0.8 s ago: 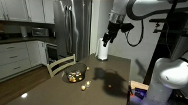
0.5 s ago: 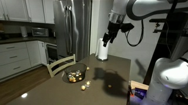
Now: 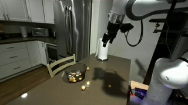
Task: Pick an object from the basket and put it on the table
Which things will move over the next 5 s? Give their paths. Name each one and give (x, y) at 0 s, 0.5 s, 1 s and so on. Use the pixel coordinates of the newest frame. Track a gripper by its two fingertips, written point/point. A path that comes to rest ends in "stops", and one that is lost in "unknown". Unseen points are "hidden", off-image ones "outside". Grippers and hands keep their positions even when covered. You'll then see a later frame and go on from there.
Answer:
black wire mesh basket: (76, 73) (76, 73) (76, 73) (76, 73) (76, 73) (76, 73) (75, 72) (73, 72) (71, 72) stops
clear-wrapped candy: (70, 77) (70, 77) (70, 77) (70, 77) (70, 77) (70, 77) (70, 76) (70, 76) (70, 76) (71, 74) (72, 69)
gripper: (110, 43)/(104, 46) (100, 46)/(94, 50) (86, 53)/(80, 57) (83, 57)/(77, 62) (83, 62)/(78, 66) (79, 63)/(73, 68) (78, 68)/(72, 73) (77, 71)/(71, 75) (74, 72)/(71, 74) (73, 73)/(72, 74) (73, 72)/(73, 73)

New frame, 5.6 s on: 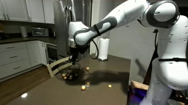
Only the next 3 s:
clear-wrapped candy: (73, 64) (80, 61) (86, 57) (88, 61) (88, 63) (87, 65) (87, 67)
gripper: (74, 64)/(74, 64) (78, 56)/(78, 56) (86, 56)/(86, 56) (89, 61)/(89, 61) (88, 62)/(88, 63) (90, 62)/(86, 63) (89, 61)/(83, 63)

